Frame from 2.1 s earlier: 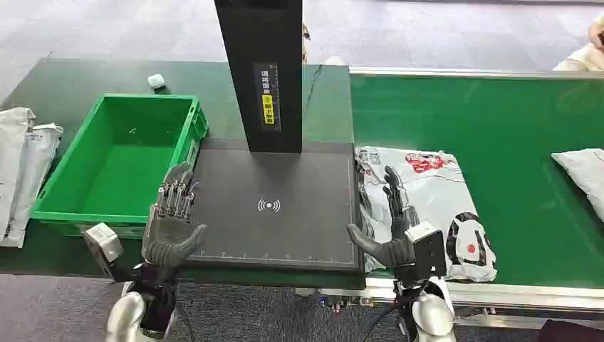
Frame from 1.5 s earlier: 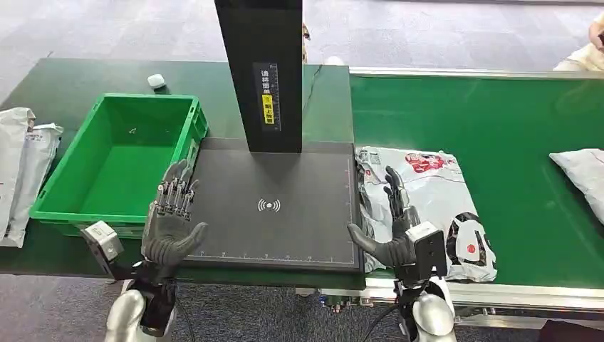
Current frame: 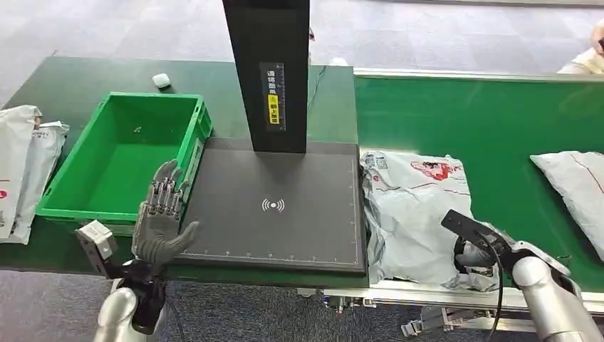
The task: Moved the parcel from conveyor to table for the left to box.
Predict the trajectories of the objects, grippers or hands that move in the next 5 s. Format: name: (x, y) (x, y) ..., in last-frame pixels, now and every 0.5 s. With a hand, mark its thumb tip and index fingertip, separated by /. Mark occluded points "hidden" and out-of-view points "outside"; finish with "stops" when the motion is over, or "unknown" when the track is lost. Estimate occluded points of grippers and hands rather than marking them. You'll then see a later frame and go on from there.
large crumpled white parcel bag: (428, 219) (435, 192) (442, 164) (468, 140) (498, 116) (504, 104) (412, 143) (320, 182) (272, 206) (281, 207) (276, 208)
small white parcel bag with red print: (584, 203) (580, 204) (576, 206) (571, 206) (567, 207) (563, 207) (560, 207) (557, 208) (553, 207) (547, 207) (543, 207)
left robot hand: (196, 224)/(175, 162) (193, 227)/(172, 166) (190, 231)/(169, 170) (190, 230)/(167, 169) (190, 228)/(166, 166) (190, 226)/(164, 164) (185, 225)/(159, 164) (180, 225)/(153, 165) stops
right robot hand: (457, 248)/(472, 236) (458, 226)/(479, 212) (460, 205)/(486, 187) (480, 189)/(508, 175) (505, 174)/(535, 166) (510, 164)/(539, 159) (435, 173)/(450, 163) (361, 182)/(361, 166) (322, 190)/(313, 172) (331, 196)/(322, 177) (328, 189)/(317, 158)

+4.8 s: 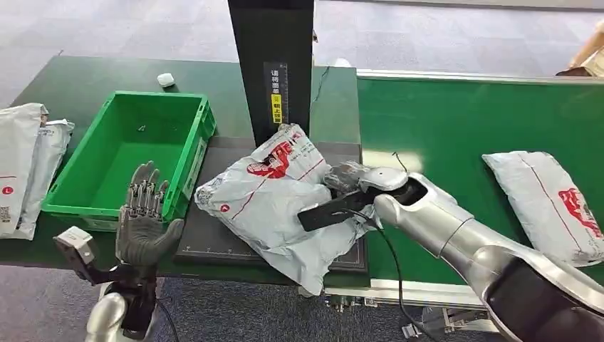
large crumpled white parcel bag: (281, 207) (267, 210) (269, 211) (271, 212) (271, 212) (271, 212) (271, 211) (270, 210) (270, 208) (263, 188) (208, 116)
small white parcel bag with red print: (545, 207) (540, 207) (534, 207) (528, 207) (522, 206) (515, 206) (508, 204) (502, 203) (495, 203) (490, 203) (484, 202)
left robot hand: (180, 221)/(152, 163) (179, 225)/(151, 165) (180, 227)/(151, 168) (182, 221)/(152, 163) (188, 205)/(156, 145) (210, 192)/(185, 136) (280, 192)/(292, 157) (280, 194)/(290, 167) (277, 200)/(282, 178) (269, 186)/(264, 156) (210, 131)/(179, 94)
right robot hand: (332, 197)/(324, 177) (321, 177)/(306, 129) (326, 160)/(333, 95) (340, 157)/(367, 88) (368, 172)/(408, 120) (386, 186)/(437, 147) (372, 191)/(420, 150) (371, 189)/(419, 150) (372, 187)/(419, 149) (380, 193)/(429, 155) (399, 197)/(452, 162)

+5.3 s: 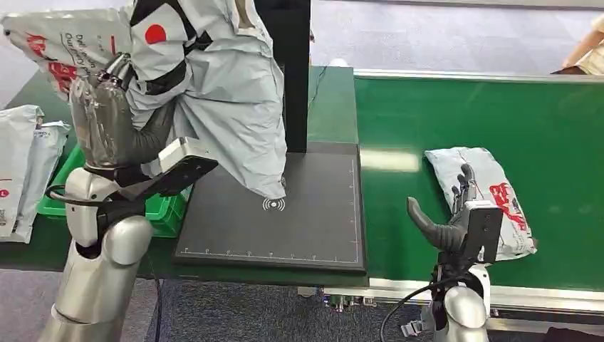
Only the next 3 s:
large crumpled white parcel bag: (175, 73) (108, 74) (63, 124) (72, 163) stops
small white parcel bag with red print: (480, 202) (472, 202) (466, 201) (461, 202) (455, 202) (449, 201) (444, 201)
left robot hand: (174, 98)/(127, 57) (103, 76)/(60, 42) (62, 111)/(27, 84) (84, 154)/(52, 124) (69, 117)/(22, 70) (110, 128)/(79, 55) (182, 167)/(174, 106)
right robot hand: (411, 199)/(465, 165) (405, 202)/(459, 166) (393, 202)/(443, 163) (386, 200)/(434, 161) (391, 200)/(441, 162) (389, 201)/(438, 161) (377, 204)/(422, 161)
human hand: outside outside outside outside outside (210, 11)/(200, 13) (181, 31)/(168, 31)

